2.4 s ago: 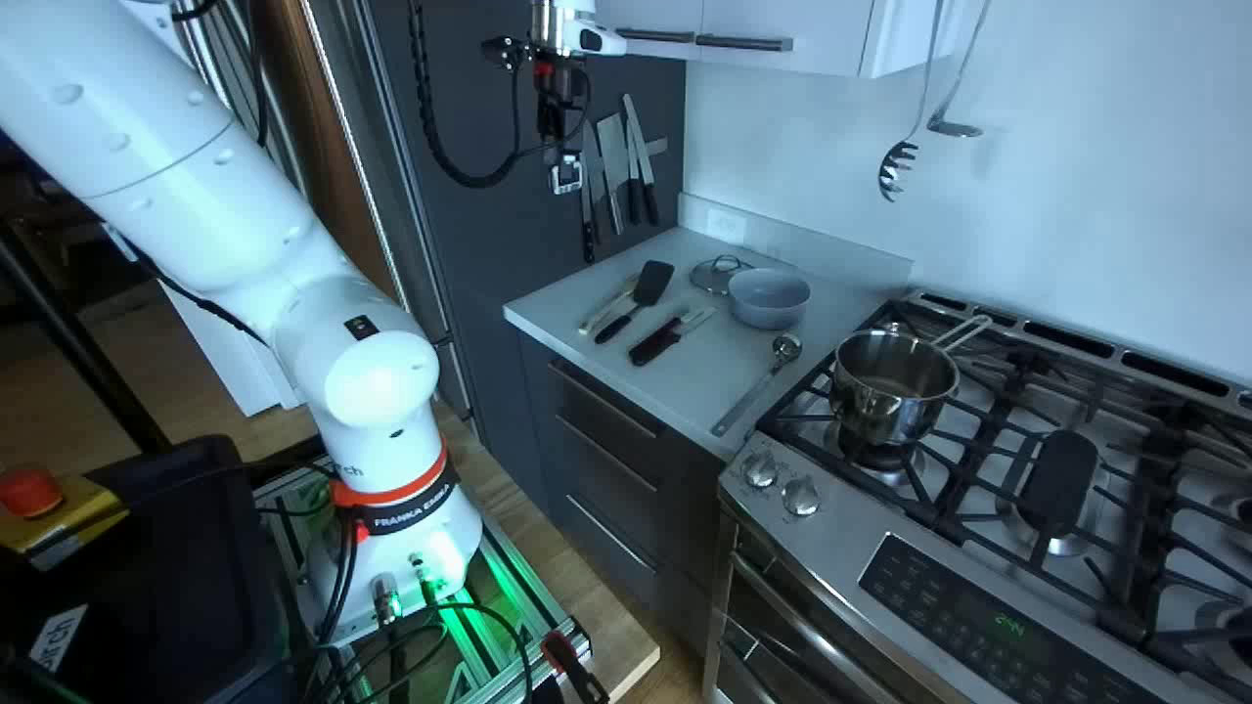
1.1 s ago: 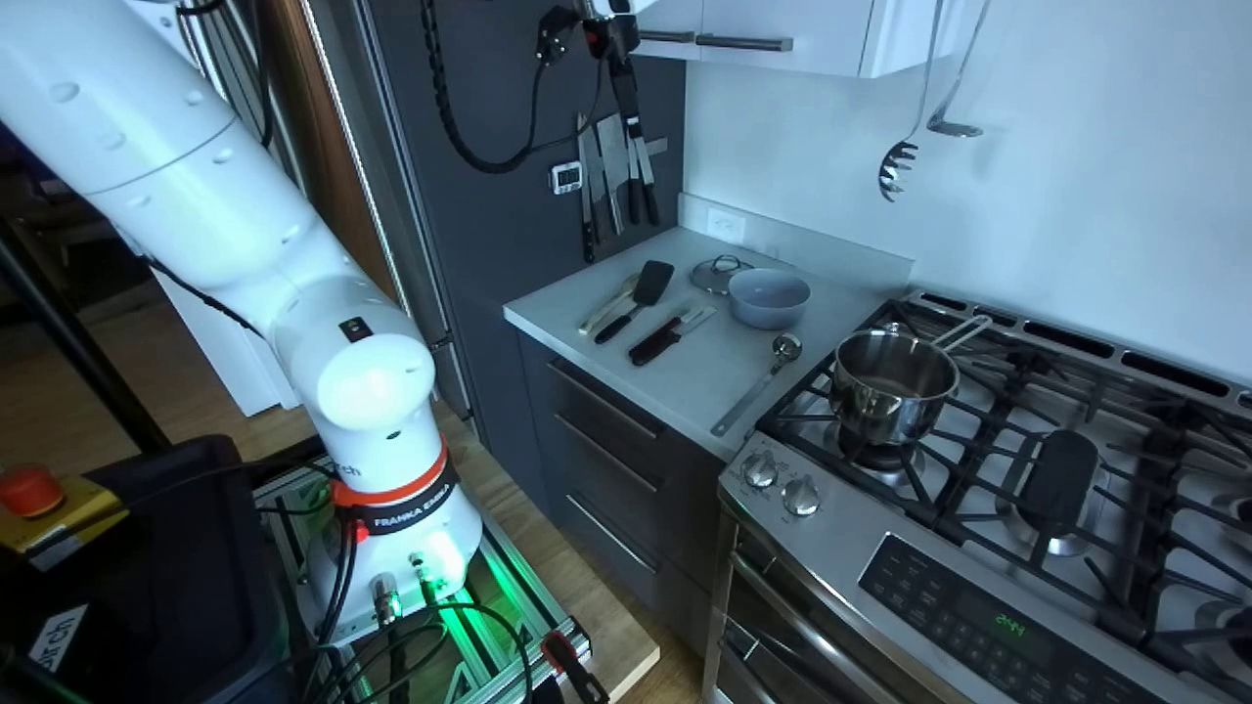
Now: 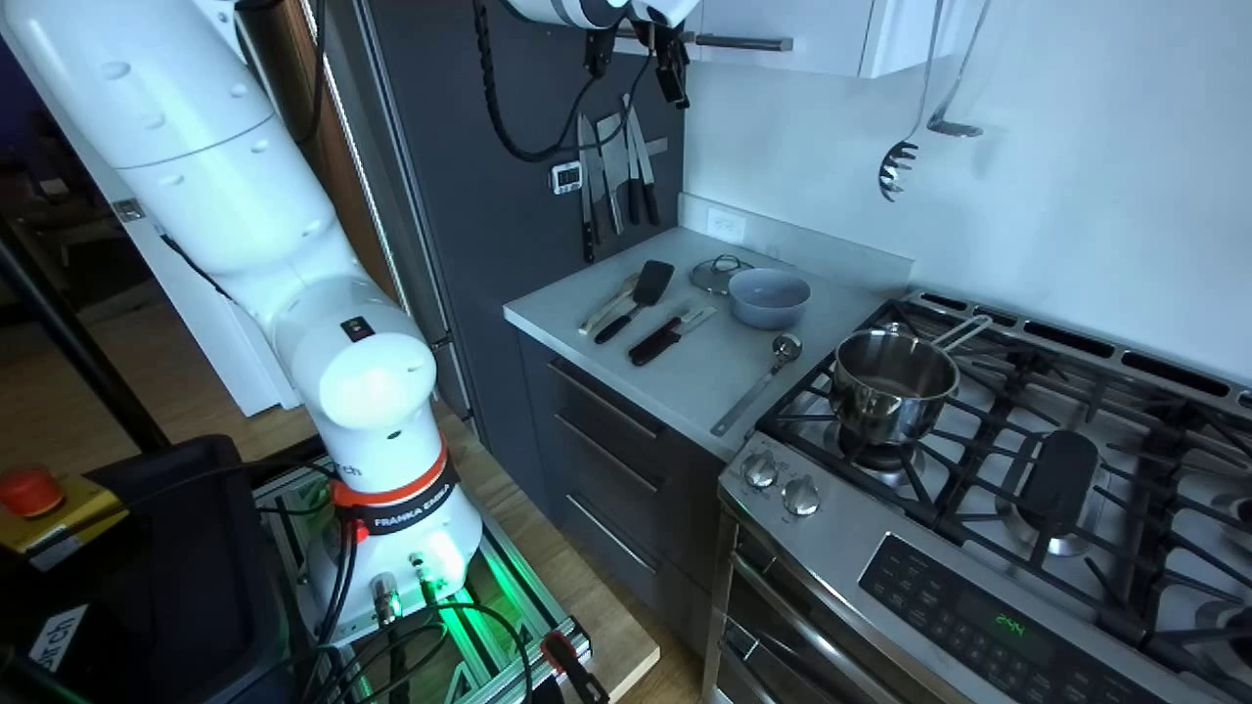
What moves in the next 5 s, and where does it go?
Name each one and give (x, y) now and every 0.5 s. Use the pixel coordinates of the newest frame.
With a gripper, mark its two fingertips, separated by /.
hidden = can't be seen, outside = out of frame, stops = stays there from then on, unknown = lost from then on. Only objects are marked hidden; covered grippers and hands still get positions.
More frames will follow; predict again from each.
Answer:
gripper: (686, 107)/(685, 68) (701, 95)/(704, 50) (698, 78)/(704, 30) (707, 79)/(713, 29) (712, 89)/(721, 40) (719, 91)/(732, 44) (714, 92)/(728, 48) (712, 102)/(722, 60) (712, 102)/(715, 62) (714, 108)/(710, 66) (718, 112)/(711, 70)

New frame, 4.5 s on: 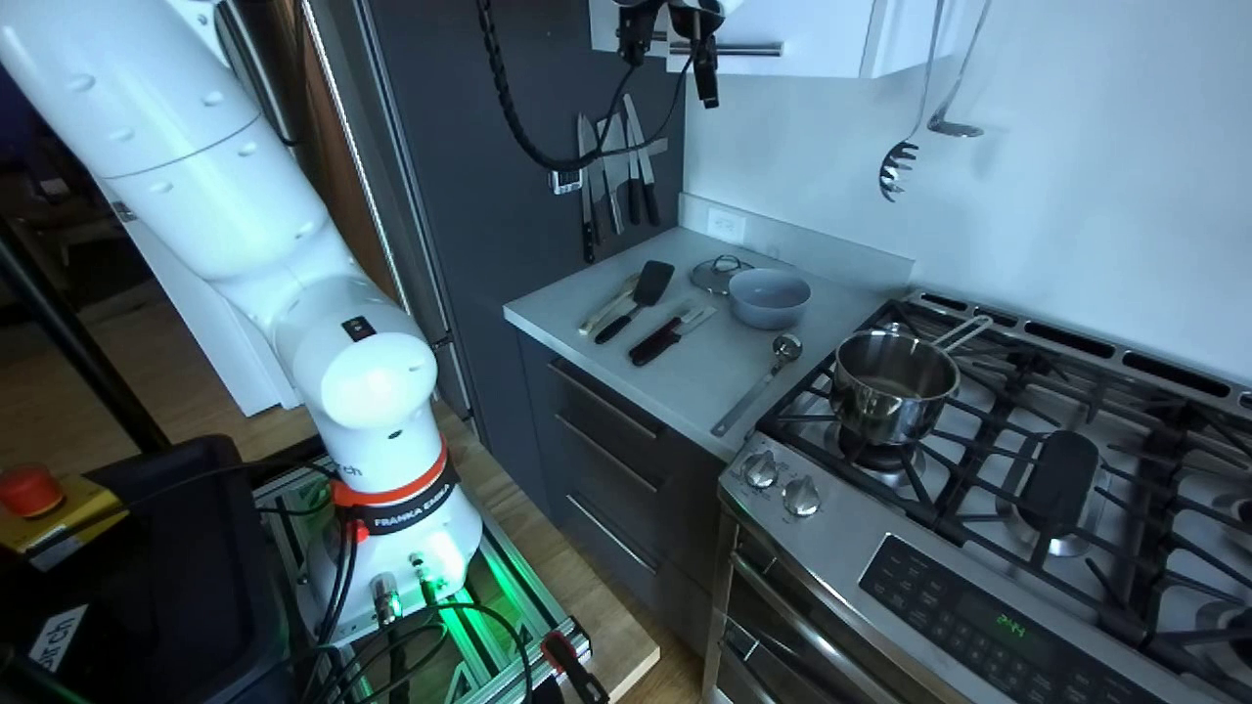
gripper: (714, 107)/(710, 66) (717, 112)/(711, 70) (719, 110)/(712, 69) (736, 109)/(727, 66) (746, 123)/(734, 79) (759, 125)/(742, 80) (770, 121)/(754, 73) (805, 101)/(790, 49) (825, 83)/(809, 27) (828, 72)/(812, 14) (803, 24)/outside

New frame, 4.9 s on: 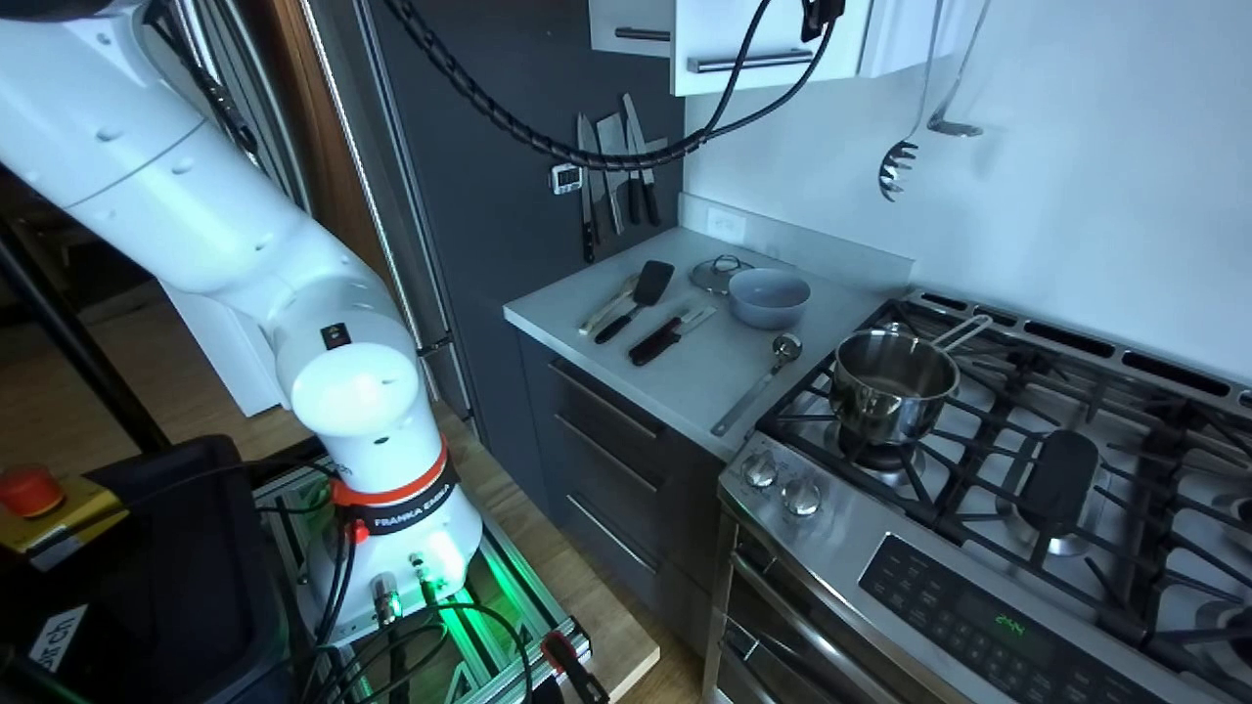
gripper: (810, 39)/outside outside outside outside outside outside outside outside outside outside outside

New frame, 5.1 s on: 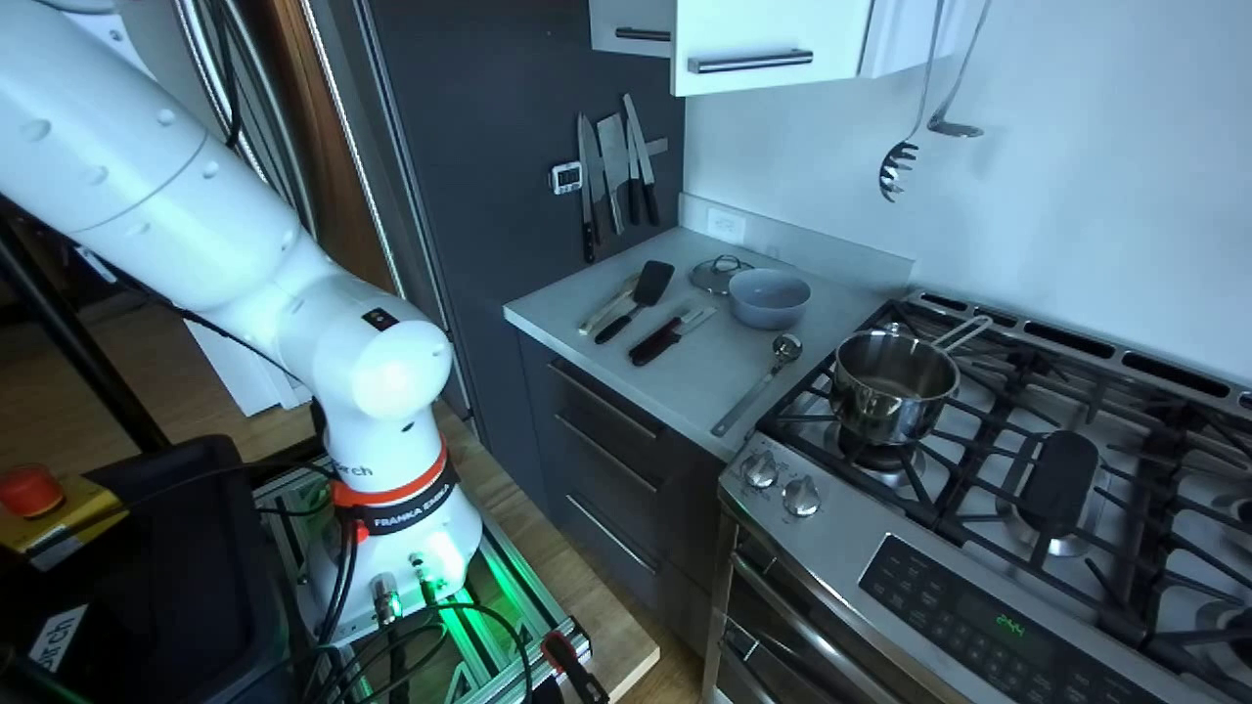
gripper: outside outside outside outside outside/(670, 1) outside/(687, 3) outside outside outside outside outside

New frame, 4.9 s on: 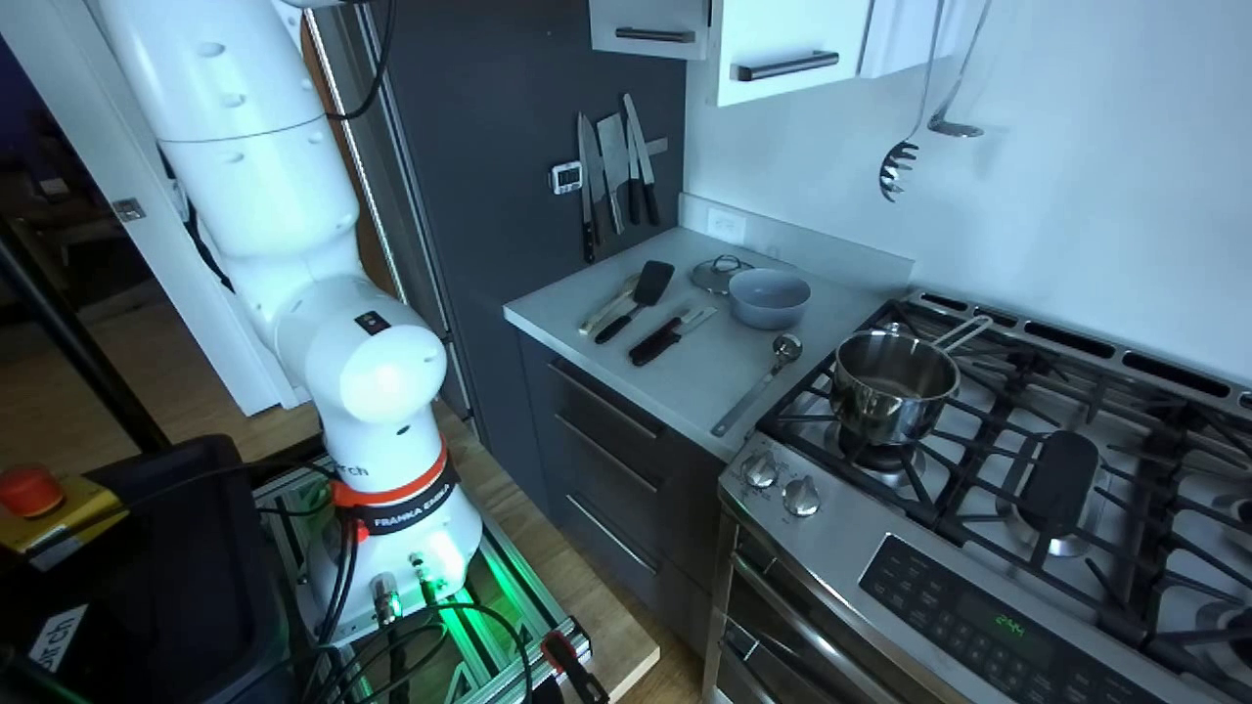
gripper: outside outside outside outside outside/(731, 6) outside/(728, 20) outside/(741, 10) outside outside outside (647, 14)/(642, 18)

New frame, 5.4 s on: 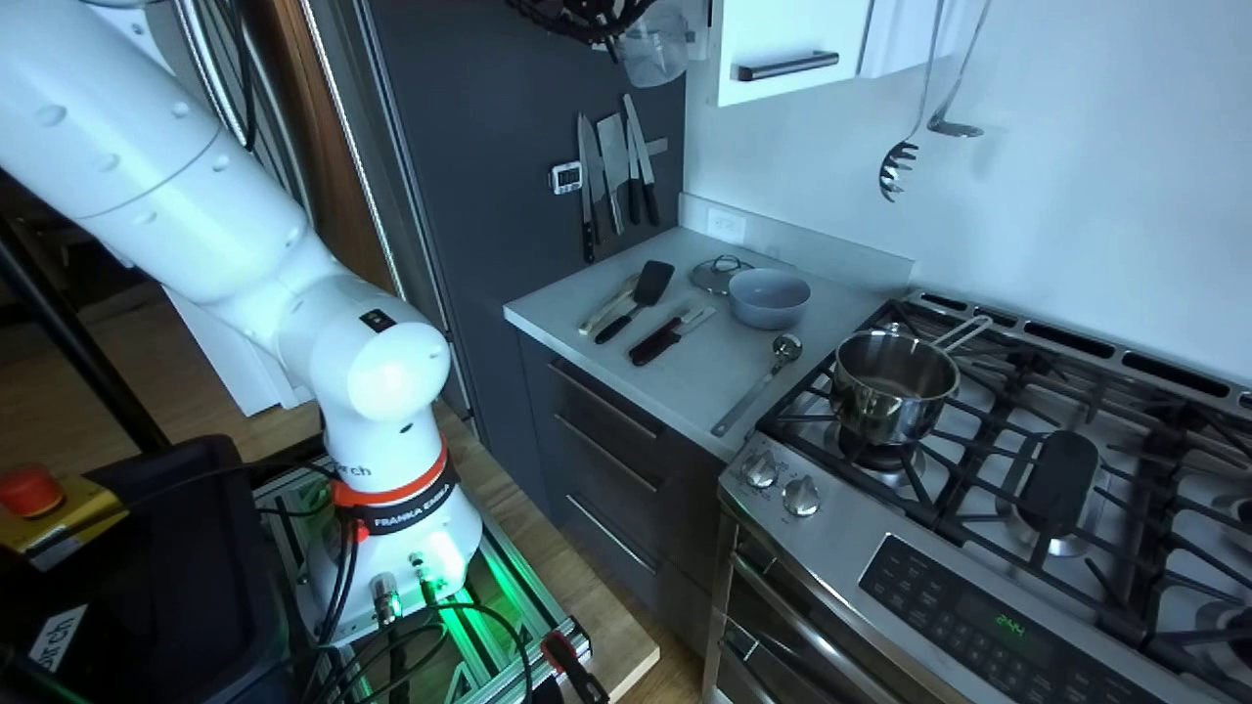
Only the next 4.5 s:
clear plastic measuring cup: (653, 45) (634, 112) (625, 158) (620, 191) (612, 258) (633, 292) (657, 317) (674, 342) (678, 346) (683, 353)
gripper: (625, 58)/(620, 61) (608, 118)/(603, 120) (597, 169)/(592, 169) (598, 174)/(593, 174) (589, 249)/(585, 249) (608, 285)/(604, 284) (640, 317)/(636, 316) (651, 333)/(647, 332) (657, 340)/(653, 339) (670, 344)/(656, 340)

